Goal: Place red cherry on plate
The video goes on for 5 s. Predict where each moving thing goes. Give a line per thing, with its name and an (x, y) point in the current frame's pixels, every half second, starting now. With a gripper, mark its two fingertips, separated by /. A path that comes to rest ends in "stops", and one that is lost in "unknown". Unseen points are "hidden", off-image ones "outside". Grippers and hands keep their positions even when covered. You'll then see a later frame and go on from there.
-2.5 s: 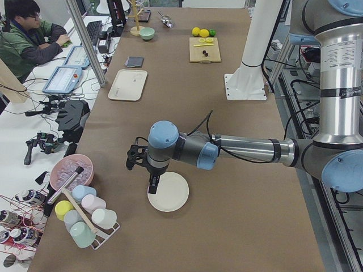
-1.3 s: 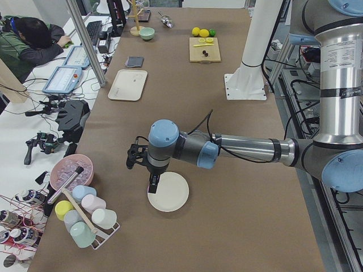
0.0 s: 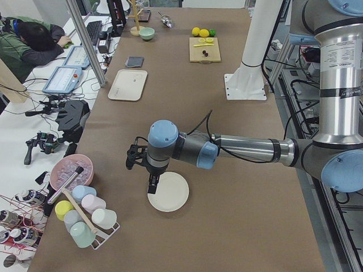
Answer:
robot's left gripper: (152, 190)/(156, 170) (152, 190)/(156, 170) (152, 189)/(156, 169) (152, 189)/(157, 169) (152, 188)/(156, 168) (147, 194)/(153, 174) (150, 215)/(155, 194) (158, 215)/(162, 195) (166, 215)/(169, 196) (168, 216)/(172, 198) (170, 215)/(173, 203)

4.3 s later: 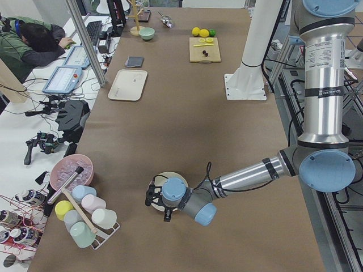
round cream plate: (168, 192) (168, 192) (173, 189) (172, 184) (167, 173) (167, 142) (167, 110) (168, 80) (179, 83) stops
robot's left gripper: (168, 215)/(171, 197) (169, 217)/(173, 200) (171, 211)/(172, 207) (169, 204)/(169, 203) (159, 184)/(159, 183) (156, 143)/(156, 142) (162, 105)/(162, 104) (173, 91)/(173, 90) (184, 93)/(183, 92) (185, 96)/(185, 93) (179, 98)/(177, 87)
robot's right gripper: (183, 2)/outside (183, 2)/outside (183, 1)/outside (183, 1)/outside (183, 2)/outside (183, 1)/outside (182, 1)/outside (182, 1)/outside (180, 2)/outside (178, 7)/(177, 4) (183, 17)/(182, 14)

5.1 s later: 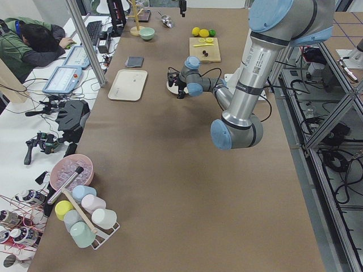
dark red cherry pair: (205, 53) (205, 53) (205, 53) (205, 53) (205, 53) (205, 53) (205, 53) (201, 56) (195, 60) (190, 65) (186, 74)
robot's left gripper: (175, 98)/(174, 86) (168, 99)/(168, 87) (165, 101)/(164, 90) (163, 102)/(162, 90) (163, 102)/(162, 90) (164, 102)/(163, 90) (164, 101)/(164, 90) (164, 101)/(164, 90) (164, 102)/(163, 90) (163, 103)/(162, 92) (160, 113)/(161, 102)
robot's right gripper: (186, 21)/(183, 18) (194, 36)/(189, 32) (204, 50)/(198, 45) (209, 56)/(204, 51) (209, 58)/(205, 53) (208, 58)/(205, 53) (207, 58)/(206, 55) (206, 56)/(205, 55) (198, 59)/(197, 58) (186, 73)/(186, 71) (181, 80)/(180, 78)

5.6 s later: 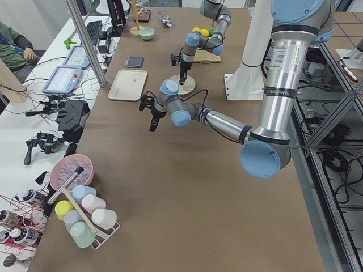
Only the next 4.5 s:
robot's left gripper: (151, 131)/(155, 118) (148, 137)/(151, 123) (145, 152)/(150, 138) (144, 174)/(151, 159) (146, 184)/(154, 166) (152, 182)/(158, 163) (155, 186)/(160, 166) stops
robot's right gripper: (181, 85)/(181, 83) (181, 86)/(181, 83) (176, 78)/(176, 72) (175, 50)/(174, 44) (177, 24)/(175, 18) (181, 7)/(180, 2) (187, 3)/outside stops

